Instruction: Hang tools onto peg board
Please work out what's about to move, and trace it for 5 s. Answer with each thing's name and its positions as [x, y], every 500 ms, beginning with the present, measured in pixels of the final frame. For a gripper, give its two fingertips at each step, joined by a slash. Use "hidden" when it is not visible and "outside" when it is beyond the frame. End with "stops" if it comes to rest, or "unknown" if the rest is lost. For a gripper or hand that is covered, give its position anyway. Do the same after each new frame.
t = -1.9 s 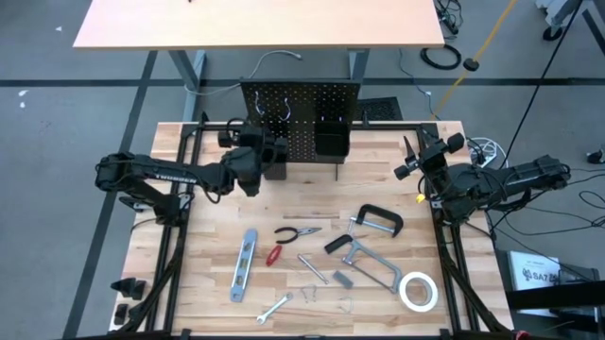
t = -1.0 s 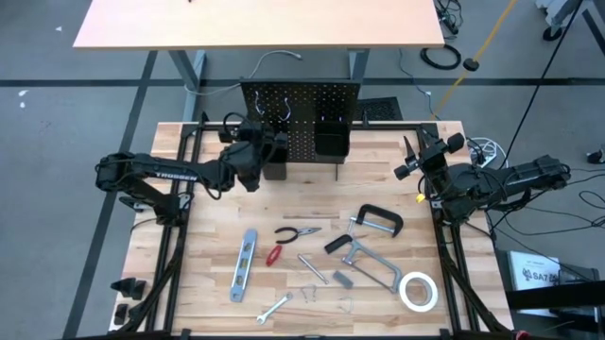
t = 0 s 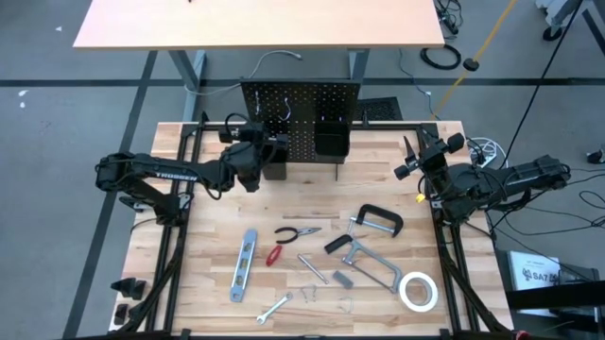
robot's left gripper: [258, 112]/[259, 112] [259, 113]/[259, 113] [254, 117]/[254, 117] [246, 114]/[246, 114] [255, 121]/[255, 121] [255, 126]/[266, 132] [249, 118]/[263, 122] [247, 117]/[261, 120] [247, 110]/[261, 113] [248, 108]/[260, 111] [255, 109]/[256, 109]

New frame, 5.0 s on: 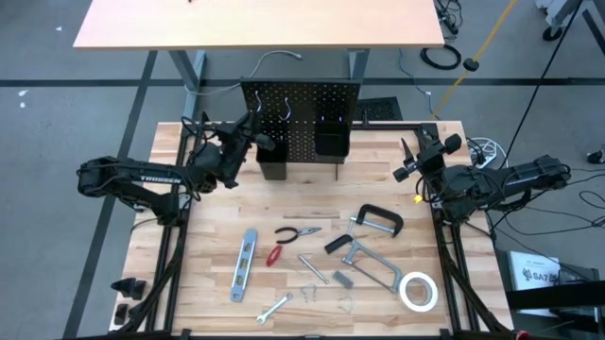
metal peg hook: [258, 104] [257, 104] [254, 107] [258, 142] [262, 178] [265, 203] [269, 218] [271, 216] [277, 199] [269, 148] [270, 131]
robot's left gripper: [255, 109]/[256, 109] [261, 108]/[262, 108] [253, 97]/[254, 97] [264, 120]/[264, 121] [267, 175]/[267, 175] [262, 204]/[262, 204] [271, 208]/[272, 208] [272, 208]/[272, 208] [278, 203]/[278, 203] [262, 138]/[262, 138] [266, 124]/[266, 124]
robot's right gripper: [402, 139]/[413, 132] [402, 139]/[413, 132] [402, 139]/[413, 132] [402, 139]/[413, 132] [396, 142]/[407, 135] [396, 142]/[406, 135] [379, 156]/[387, 148] [373, 163]/[380, 154] [368, 166]/[375, 157] [367, 157]/[375, 148] [365, 158]/[372, 149]

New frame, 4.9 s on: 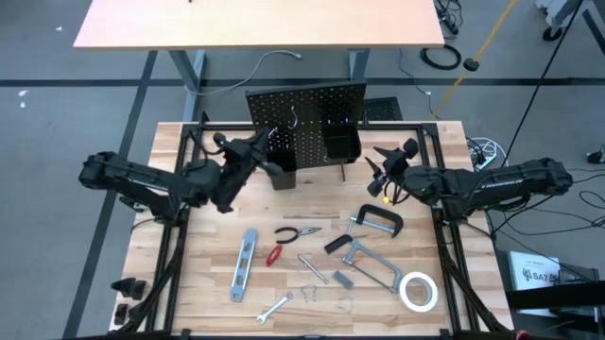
metal peg hook: [271, 133] [264, 122] [263, 118] [263, 116] [262, 113] [262, 113] [262, 114] [263, 115] [264, 117] [266, 120] [268, 121]
robot's left gripper: [269, 127]/[269, 127] [261, 117]/[261, 117] [262, 112]/[262, 112] [258, 111]/[258, 111] [259, 108]/[259, 108] [258, 108]/[258, 108] [263, 109]/[263, 109] [264, 112]/[264, 112] [266, 114]/[266, 114] [264, 115]/[272, 119] [245, 125]/[254, 129]

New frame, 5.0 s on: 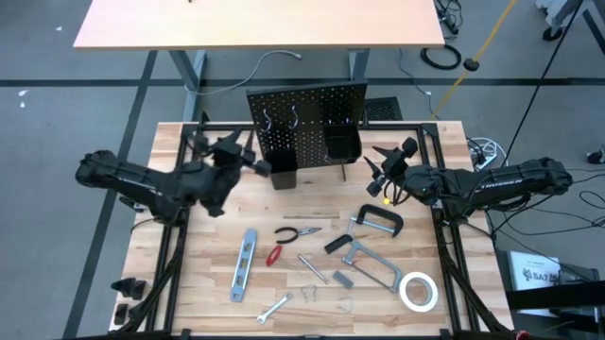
robot's left gripper: [245, 125]/[254, 129] [256, 182]/[262, 189] [259, 214]/[263, 221] [265, 215]/[265, 225] [268, 215]/[268, 224] [268, 207]/[269, 216] [271, 207]/[271, 216] [258, 200]/[258, 210] [263, 197]/[264, 206] [270, 223]/[268, 232] [269, 228]/[267, 236]
robot's right gripper: [364, 156]/[372, 148] [354, 178]/[359, 168] [347, 196]/[349, 188] [330, 210]/[332, 202] [359, 236]/[363, 226] [363, 256]/[367, 246] [337, 259]/[338, 251] [325, 277]/[325, 266] [343, 283]/[341, 272] [340, 292]/[339, 281] [340, 303]/[339, 293]

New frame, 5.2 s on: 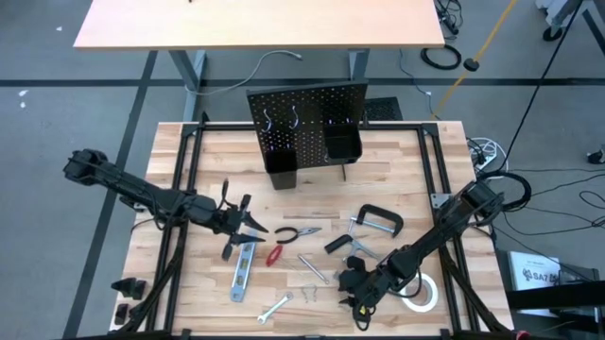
metal peg hook: [346, 305] [345, 304] [338, 300] [331, 181] hidden hidden [342, 145] stops
robot's left gripper: [268, 233]/[265, 241] [266, 237]/[263, 246] [270, 222]/[268, 231] [272, 212]/[271, 221] [274, 205]/[273, 213] stops
robot's right gripper: [340, 303]/[339, 292] [336, 300]/[336, 299] [329, 289]/[329, 289] [339, 166]/[339, 166] [335, 127]/[335, 127] [335, 125]/[337, 123] [330, 152]/[335, 143] [316, 244]/[316, 234] [324, 285]/[319, 276] [320, 292]/[314, 283] [319, 299]/[313, 292]

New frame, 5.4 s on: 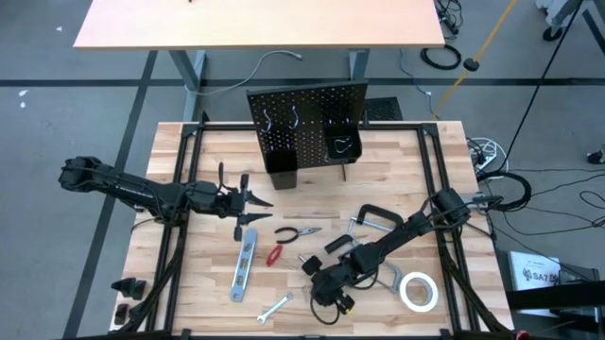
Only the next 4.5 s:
metal peg hook: [309, 293] [312, 291] [317, 259] [327, 190] [340, 145] [340, 139] [340, 141] [339, 144] [340, 147] [340, 151]
robot's right gripper: [317, 298]/[312, 292] [314, 293]/[314, 293] [317, 258]/[317, 258] [328, 186]/[328, 186] [340, 148]/[340, 148] [341, 145]/[341, 145] [341, 145]/[341, 145] [342, 146]/[343, 145] [340, 149]/[344, 142] [332, 178]/[333, 170]

